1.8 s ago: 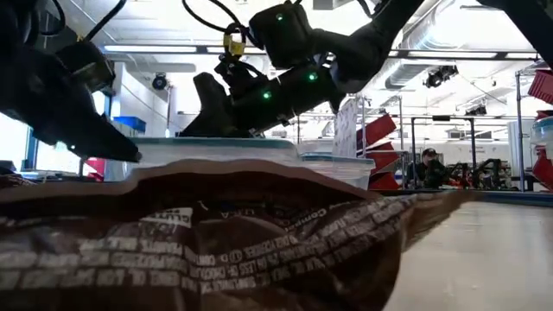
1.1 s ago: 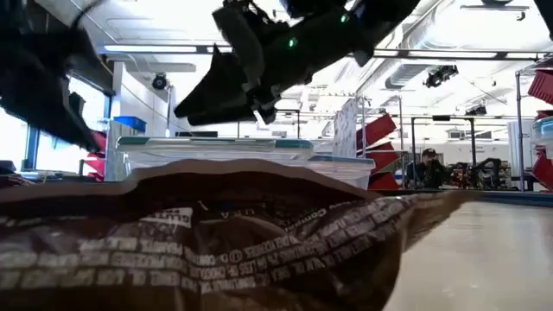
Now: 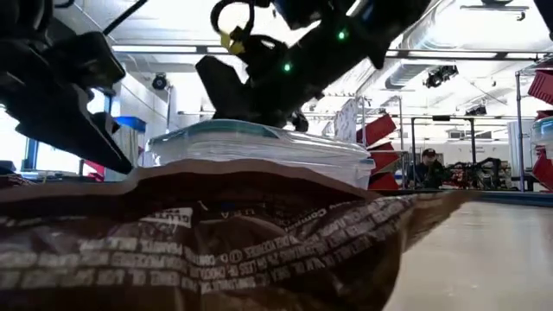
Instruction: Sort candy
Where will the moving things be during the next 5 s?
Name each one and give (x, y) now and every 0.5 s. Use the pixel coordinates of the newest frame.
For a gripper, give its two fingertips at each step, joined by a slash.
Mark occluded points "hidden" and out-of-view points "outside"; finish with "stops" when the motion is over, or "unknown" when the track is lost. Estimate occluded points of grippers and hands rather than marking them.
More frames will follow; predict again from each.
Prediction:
clear lid with teal rim: (257, 143) (257, 144) (255, 144) (245, 145) (245, 145) (244, 145) (232, 145) (209, 139) (206, 110) (256, 60) (313, 89)
clear plastic container: (256, 175) (256, 175) (253, 175) (244, 175) (244, 175) (242, 175) (231, 175) (204, 175) (190, 175) stops
left gripper: (128, 171)/(131, 166) (149, 162)/(146, 157) (156, 148)/(152, 141) (132, 112)/(141, 101) (193, 101)/(191, 88) (200, 127)/(202, 118) (189, 116)/(192, 107) (112, 45)/(121, 37) (93, 49)/(102, 41) stops
right gripper: (203, 143)/(220, 145) (203, 143)/(220, 145) (199, 131)/(215, 133) (185, 90)/(196, 90) (196, 119)/(204, 122) (199, 169)/(216, 173) (177, 165)/(191, 166) (152, 127)/(164, 130) (153, 82)/(167, 85) (207, 41)/(219, 43) (266, 79)/(277, 79)

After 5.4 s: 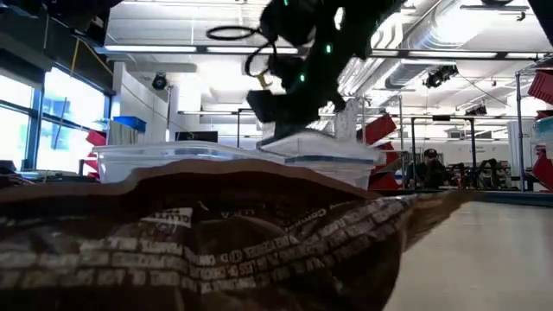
brown Snickers candy bar: hidden hidden hidden hidden hidden hidden hidden hidden hidden (166, 75) (212, 147)
left gripper: (93, 47)/(102, 40) (93, 48)/(102, 41) (93, 49)/(102, 42) (92, 53)/(101, 46) (88, 60)/(98, 54) (86, 97)/(111, 83) (66, 79)/(83, 64) (66, 76)/(85, 57) (67, 73)/(86, 50) (67, 69)/(88, 43) (69, 67)/(97, 50)
right gripper: (261, 145)/(271, 145) (270, 147)/(283, 145) (242, 106)/(260, 105) (190, 57)/(207, 62) (140, 65)/(157, 76) (151, 33)/(201, 105) (268, 220)/(223, 194) (230, 175)/(208, 155) (193, 130)/(192, 117) (156, 85)/(177, 78) (200, 151)/(218, 149)

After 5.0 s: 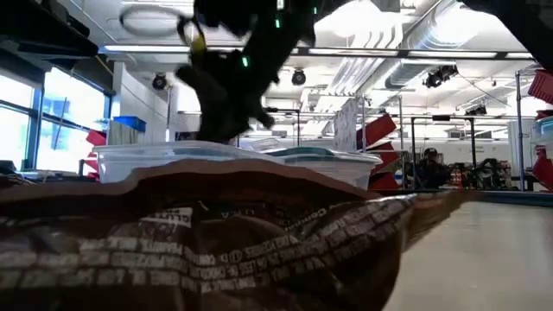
brown Snickers candy bar: (203, 242) (203, 242) (203, 242) (203, 242) (203, 242) (141, 243) (82, 242) (60, 243) (60, 244) (60, 244) (91, 232)
brown Snickers candy bar: (212, 147) hidden hidden hidden hidden hidden hidden hidden (191, 192) stops
left gripper: (69, 67)/(97, 50) (69, 67)/(97, 50) (69, 67)/(98, 50) (71, 67)/(101, 49) (72, 69)/(104, 48) (70, 73)/(100, 51) (69, 73)/(98, 52) (69, 73)/(98, 52) (68, 74)/(96, 51) (64, 78)/(90, 48) (57, 85)/(86, 52)
right gripper: (200, 151)/(218, 149) (194, 186)/(216, 183) (152, 130)/(186, 141) (118, 54)/(174, 120) (236, 167)/(219, 179) (275, 289)/(227, 225) (199, 291)/(191, 227) (91, 192)/(143, 208) (26, 61)/(135, 161) (156, 0)/(289, 35) (0, 160)/(125, 186)

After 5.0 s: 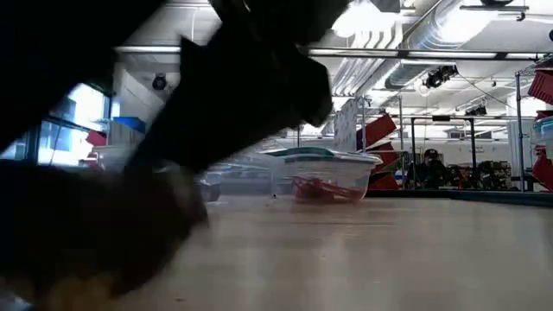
brown Snickers candy bar: (91, 232) (203, 232) (216, 198) (192, 104) (203, 147) (200, 189) stops
brown Snickers candy bar: hidden (83, 207) (83, 207) (83, 207) (83, 207) (83, 207) (83, 207) (83, 207) (95, 205) (129, 201) (147, 198)
left gripper: (57, 85)/(86, 52) (50, 92)/(81, 59) (59, 84)/(86, 49) (85, 77)/(98, 47) (130, 89)/(133, 83) (152, 109)/(157, 104) (154, 111)/(159, 105) (112, 98)/(119, 91) (60, 95)/(73, 78) (30, 99)/(56, 76) (21, 103)/(53, 75)
right gripper: (0, 160)/(125, 186) (125, 254)/(233, 203) (168, 228)/(224, 188) (170, 114)/(195, 105) (192, 155)/(212, 152) (194, 190)/(214, 187) (153, 123)/(168, 125) (52, 78)/(108, 97) (4, 212)/(82, 194) (0, 145)/(50, 142) (83, 203)/(127, 188)

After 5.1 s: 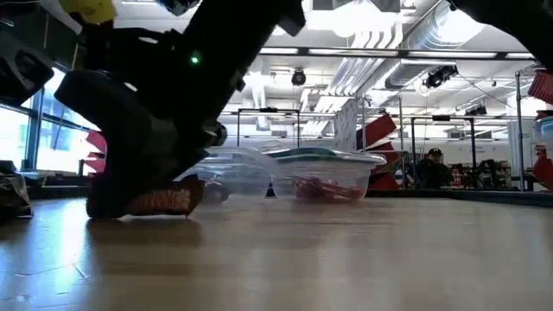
clear plastic container: (192, 175) (177, 175) stops
brown Snickers candy bar: (199, 191) (179, 191) stops
brown Snickers candy bar: (195, 192) (176, 192) stops
brown Snickers candy bar: (151, 197) (138, 201) (155, 128) (174, 157) (178, 188) stops
left gripper: (19, 104)/(52, 74) (23, 104)/(56, 76) (27, 105)/(61, 75) (27, 106)/(61, 75) (20, 114)/(56, 81) (5, 128)/(44, 100) (0, 134)/(39, 114) (0, 137)/(48, 102) (0, 140)/(53, 87) (0, 164)/(36, 125) (0, 200)/(18, 191)
right gripper: (99, 214)/(143, 197) (99, 219)/(139, 200) (136, 142)/(160, 131) (162, 166)/(180, 160) (156, 162)/(176, 159) (113, 91)/(139, 92) (82, 52)/(121, 60) (86, 52)/(127, 60) (93, 58)/(133, 63) stops

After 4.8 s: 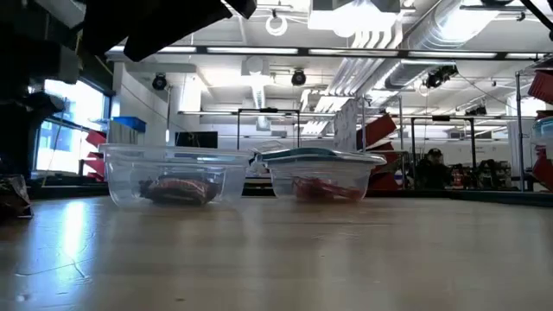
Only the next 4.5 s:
brown wrapped candy bar: (10, 198) (22, 191) (42, 159) (91, 168) (139, 176) (177, 183) stops
left gripper: (0, 194)/(17, 186) (3, 199)/(23, 190) (24, 171)/(49, 163) (77, 173)/(97, 168) (130, 175)/(146, 172) (156, 168)/(169, 165) (69, 120)/(90, 112) (0, 98)/(21, 87) (0, 172)/(3, 164) (0, 203)/(7, 192)
right gripper: (90, 52)/(131, 60) (139, 66)/(174, 69) (308, 108)/(317, 102) (311, 98)/(321, 96) (314, 88)/(325, 89) (315, 81)/(327, 84) (308, 82)/(320, 85) (299, 83)/(311, 87) (281, 84)/(293, 88) (272, 80)/(285, 85)

